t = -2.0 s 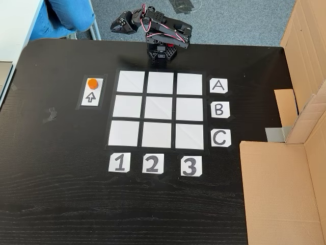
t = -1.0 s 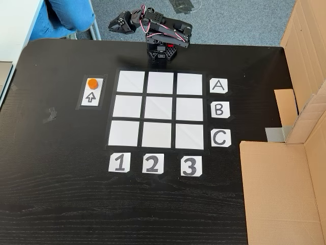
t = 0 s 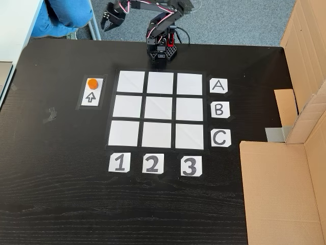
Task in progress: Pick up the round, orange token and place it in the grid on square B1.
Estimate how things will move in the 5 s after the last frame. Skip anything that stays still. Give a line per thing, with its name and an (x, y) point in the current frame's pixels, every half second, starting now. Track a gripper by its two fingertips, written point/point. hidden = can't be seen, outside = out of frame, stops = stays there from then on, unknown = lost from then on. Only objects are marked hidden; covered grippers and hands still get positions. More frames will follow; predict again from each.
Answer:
orange token: (93, 84) (93, 84) (93, 84) (93, 84) (93, 84) (93, 84) (93, 84) (93, 84) (93, 84) (85, 74) (89, 65)
gripper: (104, 30)/(104, 30) (102, 40)/(102, 40) (107, 50)/(99, 33) (101, 56)/(92, 35) (99, 68)/(88, 48) (100, 76)/(87, 57) (100, 80)/(87, 61) (99, 82)/(87, 64) (99, 85)/(96, 81) (89, 76)/(87, 71) (96, 67)/(92, 63)

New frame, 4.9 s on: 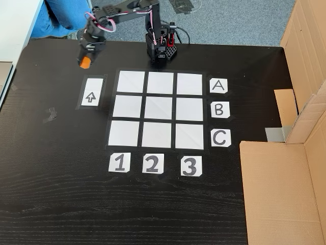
orange token: (85, 63) (105, 76) (124, 90) (124, 94) (123, 98) (124, 102) stops
gripper: (91, 66)/(88, 62) (112, 78)/(106, 75) (131, 91)/(125, 89) (135, 93)/(130, 92) (130, 97)/(125, 94) (128, 101)/(123, 99) (133, 98)/(112, 90) (123, 86)/(94, 69) (89, 38)/(85, 21) (105, 25)/(105, 25) (106, 27)/(107, 26)

